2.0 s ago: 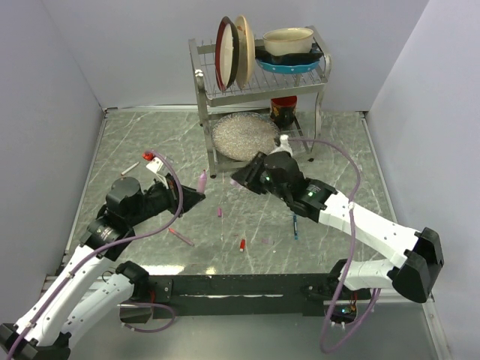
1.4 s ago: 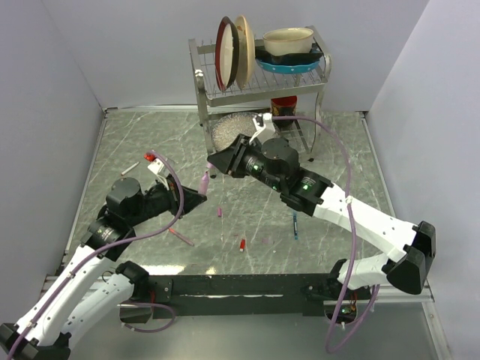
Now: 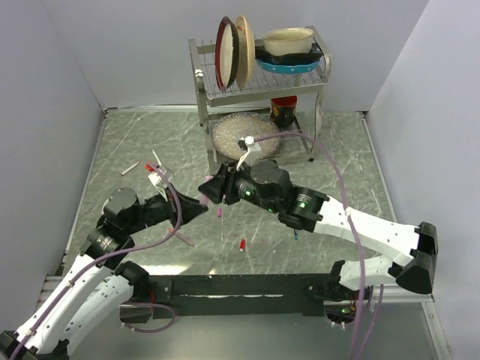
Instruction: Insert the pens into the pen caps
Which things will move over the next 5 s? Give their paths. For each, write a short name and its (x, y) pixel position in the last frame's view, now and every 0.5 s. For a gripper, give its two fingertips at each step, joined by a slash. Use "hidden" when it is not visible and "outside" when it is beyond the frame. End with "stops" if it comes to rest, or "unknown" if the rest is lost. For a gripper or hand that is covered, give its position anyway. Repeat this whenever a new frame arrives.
thick pink highlighter: (205, 195) (211, 207) (214, 210) (220, 210) (228, 204) (245, 202) (266, 212) (279, 220) stops
pink highlighter cap: (209, 181) hidden hidden hidden (235, 186) (249, 187) (268, 197) (279, 205) stops
robot's left gripper: (205, 204)/(206, 205) (211, 216)/(211, 218) (212, 219)/(212, 220) (220, 220)/(220, 221) (226, 213)/(226, 214) (221, 186)/(224, 203) (194, 179)/(211, 192) (181, 176)/(202, 186) (180, 177)/(201, 186) (169, 179)/(193, 177) (175, 220)/(188, 204)
robot's right gripper: (199, 187)/(209, 185) (198, 185)/(211, 177) (204, 196)/(206, 194) (213, 201)/(215, 197) (218, 194)/(221, 192) (234, 184)/(238, 183) (265, 198)/(270, 199) (276, 207)/(281, 208) (276, 205)/(282, 206) (277, 202)/(286, 203) (281, 186)/(290, 187)

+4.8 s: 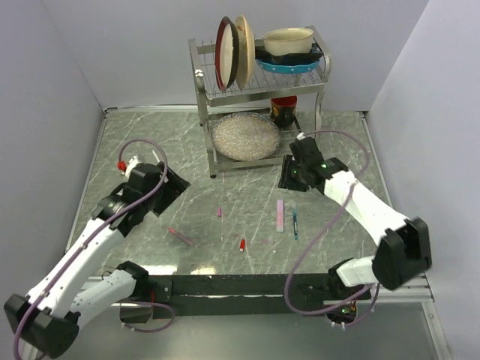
thin red-pink pen: (181, 237) (180, 237) (179, 236) (177, 239) (207, 214) (226, 212) (226, 217) (223, 209) (217, 198) (203, 187) (191, 191)
robot's left gripper: (170, 201)/(187, 184) (173, 239)/(184, 223) (176, 244)/(184, 233) (178, 243)/(179, 242) (208, 215)/(209, 215) (227, 215)/(227, 215) (227, 220)/(228, 221) (229, 221)/(230, 221) (222, 209)/(222, 209) (210, 199)/(211, 200) (199, 203)/(200, 203)
robot's right gripper: (280, 185)/(289, 187) (279, 189)/(287, 191) (276, 190)/(284, 191) (274, 191)/(282, 192) (245, 197)/(253, 198) (225, 201)/(232, 202) (223, 201)/(223, 201) (220, 195)/(220, 195) (245, 193)/(253, 194) (275, 228)/(280, 235) (271, 235)/(274, 244)

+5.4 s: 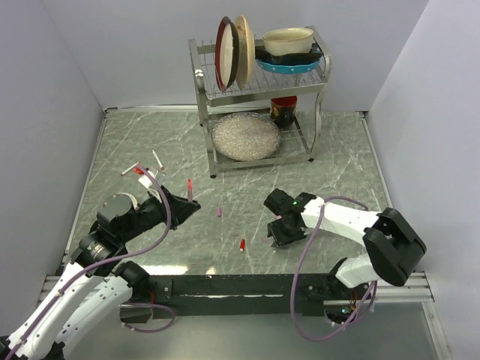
thin red-pink pen: (190, 192) (188, 193) (188, 193) (196, 198) (203, 203) stops
translucent pink pen cap: (268, 241) (266, 242) (264, 239) (239, 201) (220, 182) (211, 188) (210, 189) (208, 196) (207, 197) (208, 189) (208, 190)
robot's left gripper: (198, 203)/(199, 204) (196, 203)/(198, 204) (196, 203)/(197, 204) (201, 207)/(202, 207) (212, 218)/(213, 219) stops
robot's right gripper: (271, 237)/(274, 245) (269, 240)/(270, 244) (266, 237)/(267, 238) (241, 185)/(242, 185) (218, 173)/(218, 172) (210, 177)/(211, 177) (208, 180)/(209, 180) (207, 188)/(208, 187) (206, 186)/(207, 185) (208, 178)/(209, 178) (207, 179)/(208, 178)

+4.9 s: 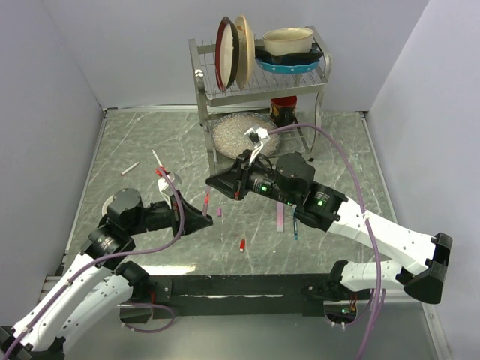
thin red-pink pen: (205, 205) (205, 206) (205, 210) (205, 212) (205, 214) (243, 220) (263, 228) (271, 221) stops
translucent pink pen cap: (208, 189) (207, 196) (206, 203) (207, 205) (207, 207) (243, 209) (261, 215) (271, 210) stops
robot's left gripper: (212, 219)/(212, 220) (211, 220)/(212, 221) (210, 223)/(210, 224) (210, 229)/(211, 230) (210, 222)/(212, 225) (195, 199)/(207, 218) (183, 192)/(202, 204) (181, 191)/(201, 202) (164, 194)/(189, 189) (148, 171)/(169, 158) (145, 160)/(159, 151)
robot's right gripper: (207, 179)/(208, 178) (206, 190)/(207, 189) (205, 196)/(206, 195) (204, 205)/(205, 205) (207, 198)/(209, 198) (246, 191)/(247, 191) (260, 209)/(262, 209) (270, 206)/(272, 206) (268, 200)/(275, 201) (272, 177)/(279, 178) (273, 181)/(279, 181)

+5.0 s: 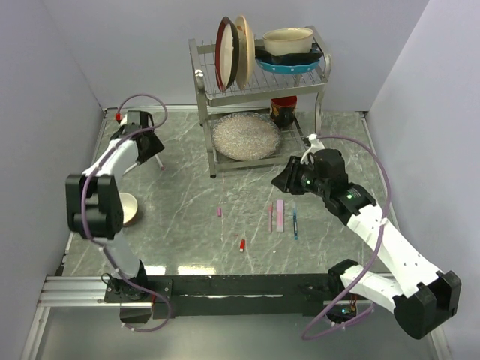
white marker with pink tip: (158, 159) (160, 169) (163, 179) (178, 190) (212, 198) (233, 218) (232, 236) stops
robot's left gripper: (146, 160)/(159, 151) (153, 163)/(162, 158) (155, 164)/(156, 164) (181, 191)/(182, 191) (219, 203)/(220, 204) (221, 202)/(221, 202) (209, 201)/(213, 201) (174, 196)/(197, 189) (162, 194)/(186, 186) (160, 195)/(184, 186) (171, 197)/(193, 192)
robot's right gripper: (273, 181)/(278, 181) (275, 178)/(279, 178) (276, 178)/(281, 179) (263, 188)/(268, 188) (228, 193)/(235, 196) (218, 186)/(224, 189) (234, 194)/(243, 196) (227, 222)/(236, 221) (226, 226)/(232, 226) (230, 230)/(235, 230) (232, 226)/(232, 226)

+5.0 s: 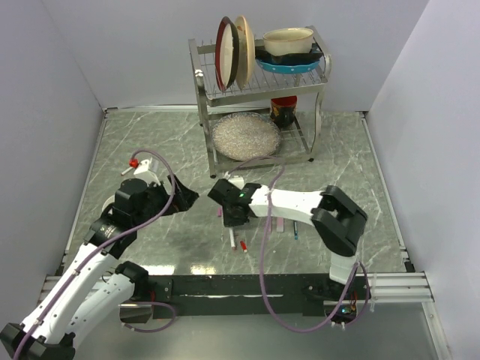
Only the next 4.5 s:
white marker with pink tip: (232, 235) (221, 200) (214, 195) (210, 194) (207, 195) (188, 184) (174, 177) stops
robot's left gripper: (175, 198)/(197, 194) (205, 211)/(216, 213) (214, 211)/(218, 212) (216, 210)/(218, 210) (213, 208)/(214, 209) (193, 197)/(194, 197) (182, 192)/(183, 192) stops
robot's right gripper: (232, 223)/(232, 223) (222, 185)/(222, 185) (216, 187)/(216, 187) (211, 187)/(211, 187) (206, 191)/(215, 191) (220, 188)/(228, 190) (216, 195)/(221, 195) (218, 210)/(222, 209) (214, 210)/(216, 210) (219, 215)/(220, 215)

